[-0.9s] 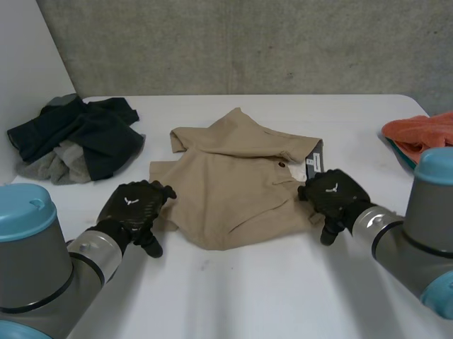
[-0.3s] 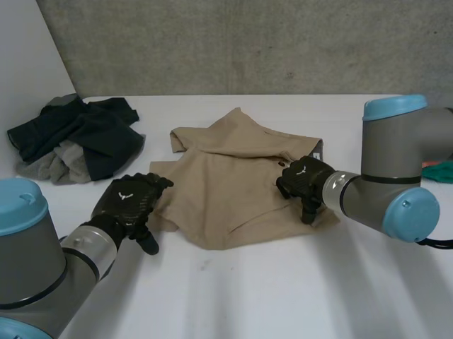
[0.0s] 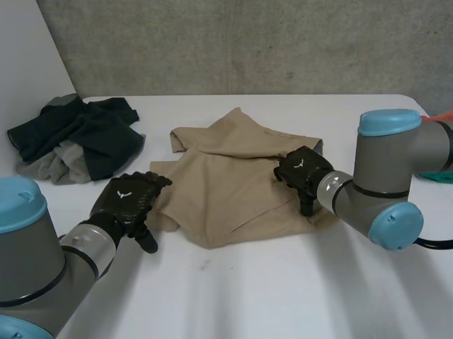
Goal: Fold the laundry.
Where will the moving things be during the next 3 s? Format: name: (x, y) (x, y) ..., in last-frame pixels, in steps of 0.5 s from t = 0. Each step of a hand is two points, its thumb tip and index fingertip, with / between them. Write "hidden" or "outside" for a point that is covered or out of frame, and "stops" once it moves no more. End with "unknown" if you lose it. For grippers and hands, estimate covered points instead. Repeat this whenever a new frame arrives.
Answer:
tan shorts: (241, 182) (240, 179) (231, 171) (230, 182) (230, 87) (227, 86) (223, 173)
left robot hand: (153, 250)/(171, 183) (152, 248)/(169, 182) (157, 260)/(169, 206) (144, 183)/(151, 158) outside outside (151, 202)/(159, 191)
right robot hand: (306, 213)/(280, 179) (303, 194)/(290, 179) (302, 145)/(291, 132) (329, 154)/(318, 143) outside outside (324, 200)/(312, 186)

